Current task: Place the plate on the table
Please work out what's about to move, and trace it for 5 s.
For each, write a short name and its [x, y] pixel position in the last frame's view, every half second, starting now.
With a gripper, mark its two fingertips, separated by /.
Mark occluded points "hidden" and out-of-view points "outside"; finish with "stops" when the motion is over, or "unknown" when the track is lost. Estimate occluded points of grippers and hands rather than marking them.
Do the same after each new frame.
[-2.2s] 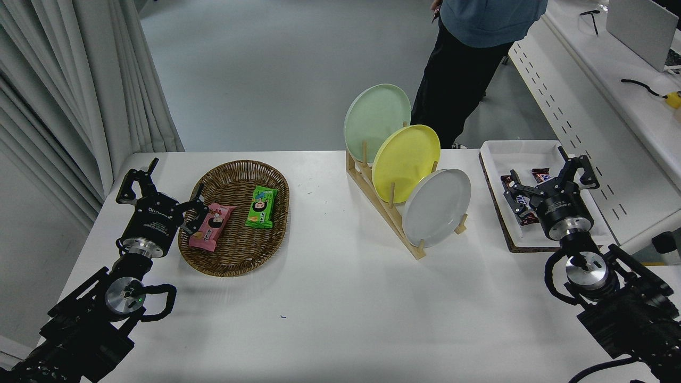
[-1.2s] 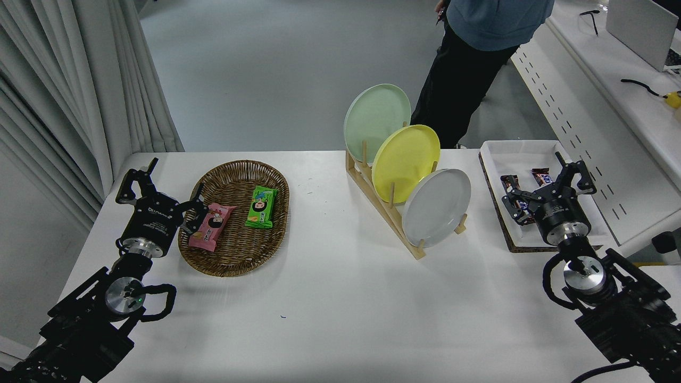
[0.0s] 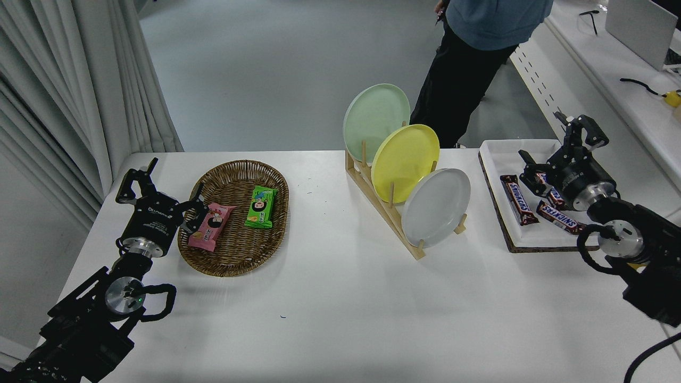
robot's right gripper: [565, 112]/[530, 147] [580, 83]/[559, 127] [563, 93]/[555, 137] [517, 112]/[518, 154] [481, 131]/[486, 173] [465, 144]/[465, 188] [462, 142]/[465, 185] [448, 143]/[452, 183] [444, 143]/[448, 186] [440, 138]/[444, 171] [440, 145]/[443, 171]

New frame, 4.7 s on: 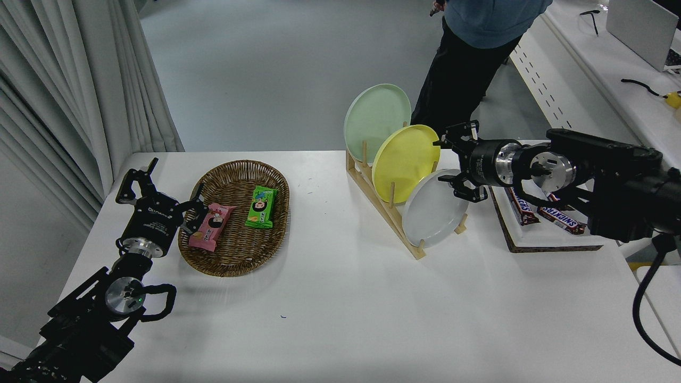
grey plate: [436, 207] [436, 207] [436, 207] [436, 207] [436, 207] [436, 207] [436, 208] [434, 210] [433, 211] [442, 202] [445, 174]
robot's right gripper: [440, 140]/[443, 170] [440, 146]/[443, 171] [436, 151]/[438, 172] [434, 157]/[437, 172] [436, 160]/[438, 172] [435, 161]/[436, 171] [435, 165]/[436, 171] [436, 167]/[436, 168] [437, 169]/[437, 169] [445, 159]/[445, 159] [450, 129]/[450, 129]

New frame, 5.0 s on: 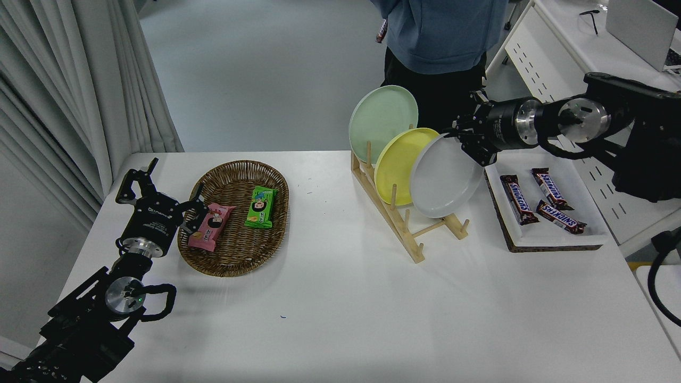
grey plate: [446, 174] [428, 138] [403, 122] [372, 154] [362, 227] [344, 283] [335, 307] [333, 318] [337, 321] stops
robot's right gripper: [450, 130]/[450, 130] [440, 82]/[440, 82] [421, 54]/[421, 54] [389, 90]/[389, 90] [389, 174]/[389, 174] [378, 247]/[378, 247] [371, 282]/[371, 282] [370, 299]/[370, 299] [377, 299]/[377, 299] stops

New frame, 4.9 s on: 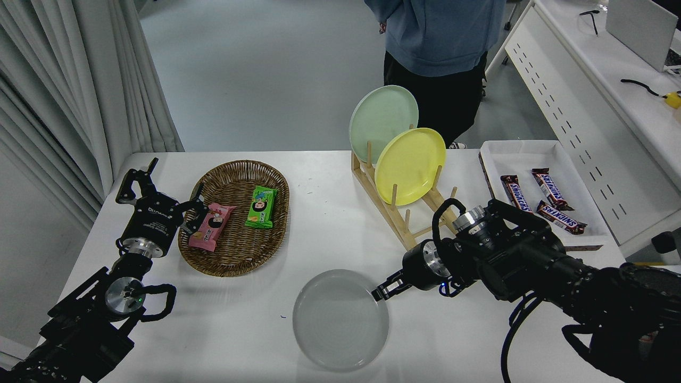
robot's right gripper: [380, 300]/[380, 300] [392, 294]/[375, 305] [384, 282]/[359, 305] [374, 204]/[364, 245] [351, 116]/[346, 166] outside/[405, 51] [557, 5]/[504, 48] [574, 103]/[526, 129] [563, 147]/[518, 167] [546, 154]/[503, 173] [542, 154]/[499, 174]

